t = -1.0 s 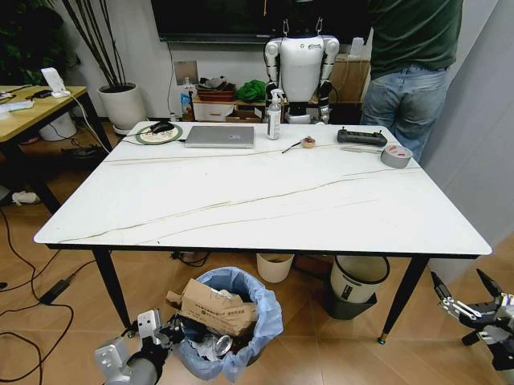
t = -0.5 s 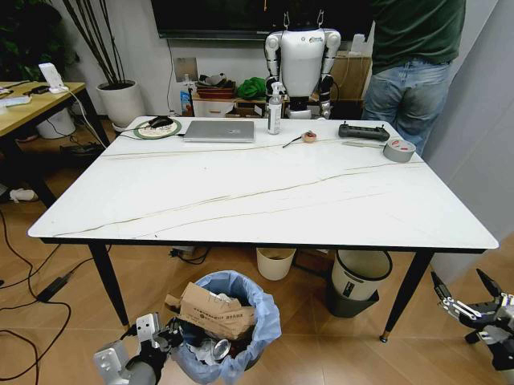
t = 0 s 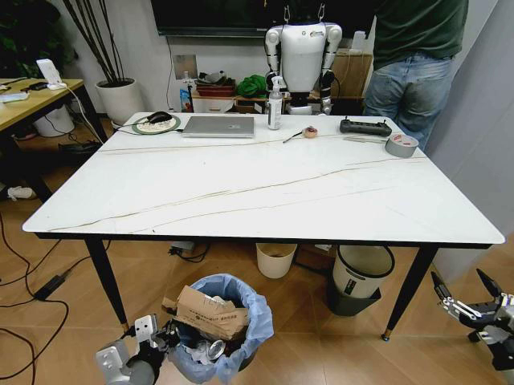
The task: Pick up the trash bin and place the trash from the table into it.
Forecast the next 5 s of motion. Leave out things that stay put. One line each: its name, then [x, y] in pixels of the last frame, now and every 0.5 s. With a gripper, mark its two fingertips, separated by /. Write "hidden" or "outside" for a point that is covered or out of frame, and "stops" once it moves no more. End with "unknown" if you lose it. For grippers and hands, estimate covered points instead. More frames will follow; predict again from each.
trash bin with blue liner: [219, 328] [216, 327] [214, 327] [214, 326] [213, 325] [212, 325] [210, 324] stops

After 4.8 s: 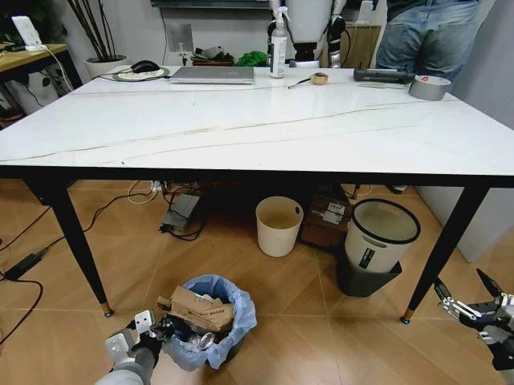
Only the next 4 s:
robot's left gripper: [171, 314]/[171, 314] [171, 312]/[171, 312] [167, 313]/[167, 313] [167, 314]/[167, 314] [160, 318]/[173, 312] [157, 314]/[184, 304] [148, 285]/[180, 282] [148, 269]/[183, 270] [147, 272]/[182, 272]

